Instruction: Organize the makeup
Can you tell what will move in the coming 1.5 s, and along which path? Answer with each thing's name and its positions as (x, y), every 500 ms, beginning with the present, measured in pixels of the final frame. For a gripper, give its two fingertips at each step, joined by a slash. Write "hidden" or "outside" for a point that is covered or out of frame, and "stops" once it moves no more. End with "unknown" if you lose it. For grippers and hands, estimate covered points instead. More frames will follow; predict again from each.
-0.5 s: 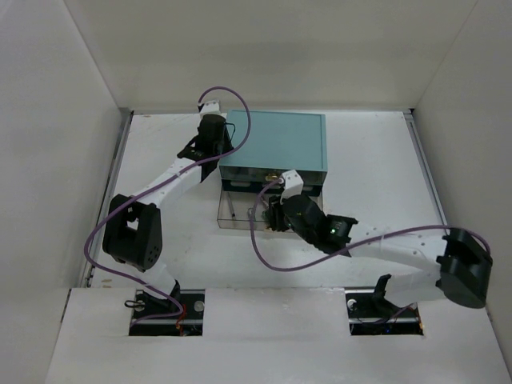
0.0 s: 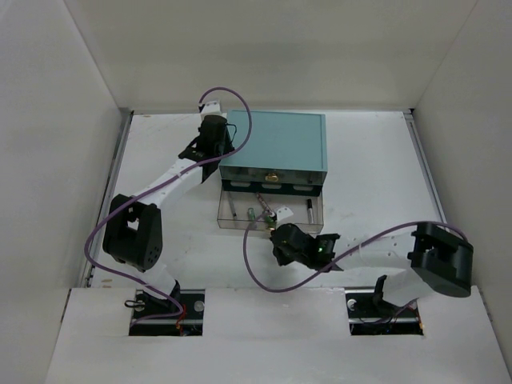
clear plastic drawer: (270, 210) (271, 189) (274, 179) (276, 177)
right gripper: (274, 252)/(282, 254) (268, 215)/(275, 218) (263, 205)/(270, 207) (250, 222)/(262, 220)

